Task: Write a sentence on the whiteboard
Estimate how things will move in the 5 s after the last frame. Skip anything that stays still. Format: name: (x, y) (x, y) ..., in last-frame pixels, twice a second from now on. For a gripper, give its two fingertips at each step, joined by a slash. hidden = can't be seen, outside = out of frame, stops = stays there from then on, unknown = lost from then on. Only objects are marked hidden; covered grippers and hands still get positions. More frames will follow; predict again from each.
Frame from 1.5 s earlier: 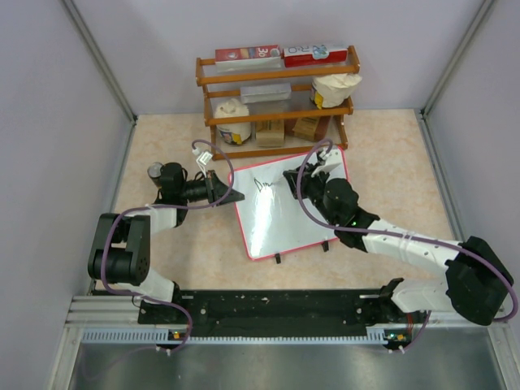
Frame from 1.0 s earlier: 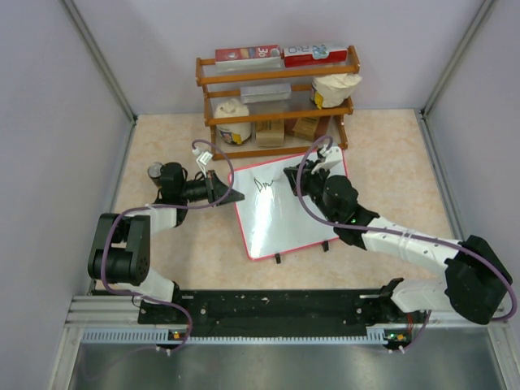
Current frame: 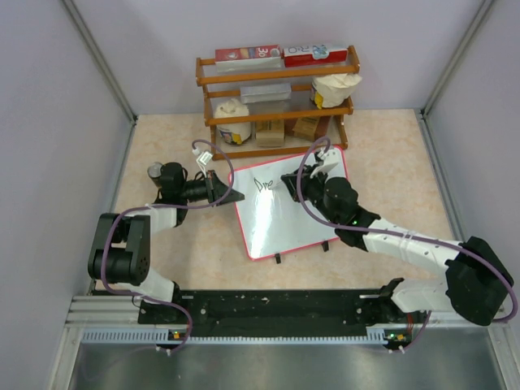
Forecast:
white marker pen: (282, 178) (287, 175) (292, 171) (291, 172) (289, 174) (287, 175) (289, 175) stops
robot's right gripper: (284, 175)/(285, 175) (288, 175)/(289, 175) (296, 167)/(297, 167) (293, 168)/(294, 168) (290, 170)/(291, 170) (290, 173)/(291, 173) (292, 173)/(293, 173) (294, 170)/(295, 170) (294, 169)/(295, 169) (294, 170)/(295, 170) (295, 173)/(296, 173)

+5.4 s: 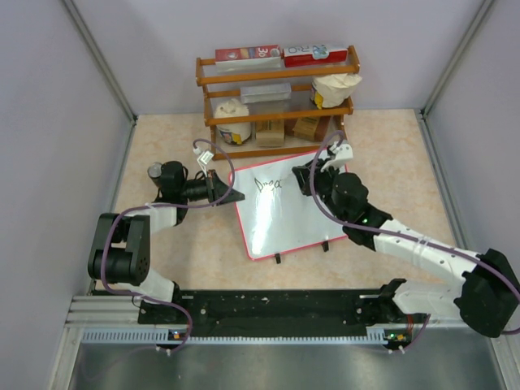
white marker pen: (293, 170) (296, 167) (294, 169) (295, 174) (295, 173) (294, 171) (296, 172) (299, 173) (300, 171) (302, 171) (307, 171)
robot's right gripper: (296, 167)/(297, 167) (299, 162)/(300, 162) (297, 166)/(298, 166) (298, 173)/(299, 173) (297, 170)/(298, 170) (298, 167)/(299, 167) (301, 170)/(302, 170) (301, 170)/(302, 170) (304, 164)/(305, 164) (305, 169)/(306, 169) (308, 172)/(309, 172)

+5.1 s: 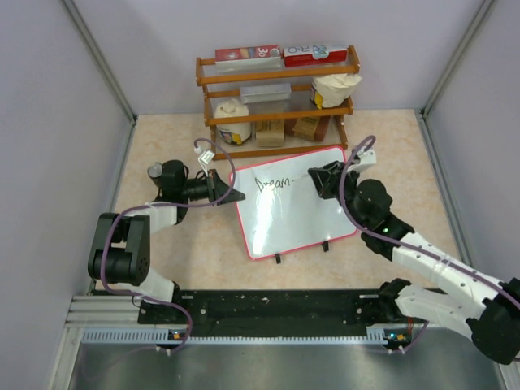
white marker pen: (309, 171) (315, 171) (318, 172) (314, 169) (309, 167) (307, 167) (308, 168) (308, 170) (307, 172) (306, 172) (318, 167)
robot's right gripper: (312, 169)/(313, 169) (320, 166)/(321, 166) (321, 169)/(322, 169) (315, 164)/(316, 164) (309, 163)/(310, 163) (310, 162)/(311, 162) (307, 163)/(308, 163) (310, 167)/(311, 167) (311, 170)/(311, 170) (307, 171)/(307, 171) (323, 162)/(324, 162)

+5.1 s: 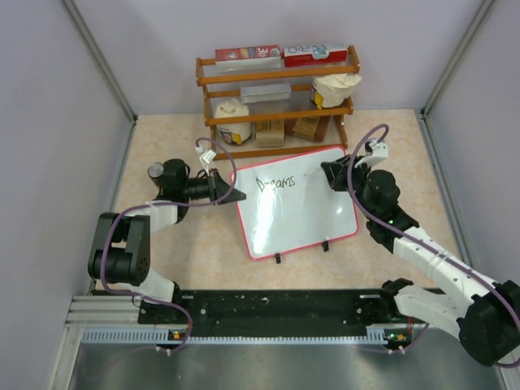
robot's right gripper: (325, 163)/(326, 163) (325, 162)/(326, 162) (322, 162)/(323, 162) (320, 159)/(322, 159) (317, 160)/(318, 159) (314, 160)/(315, 160) (317, 166)/(318, 166) (317, 167)/(318, 167) (318, 162)/(319, 162) (320, 164)/(321, 164) (321, 168)/(322, 168)

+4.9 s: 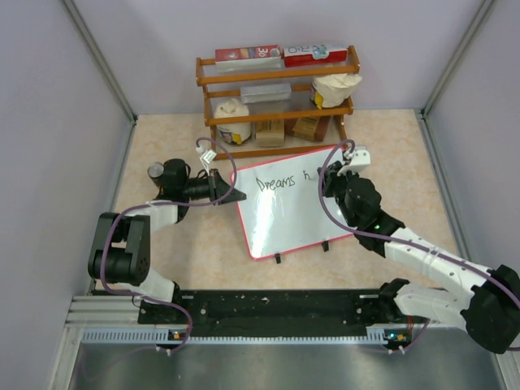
white marker pen: (318, 171) (319, 169) (321, 167) (323, 165) (323, 163) (321, 166) (324, 171) (327, 167) (329, 164) stops
robot's right gripper: (321, 168)/(322, 168) (326, 163)/(327, 162) (324, 163)/(325, 163) (327, 162)/(328, 162) (328, 160)/(329, 160) (324, 163)/(325, 163) (327, 169)/(328, 169) (331, 165)/(333, 165) (333, 161)/(335, 161) (331, 163)/(332, 163) (335, 161)/(336, 162)

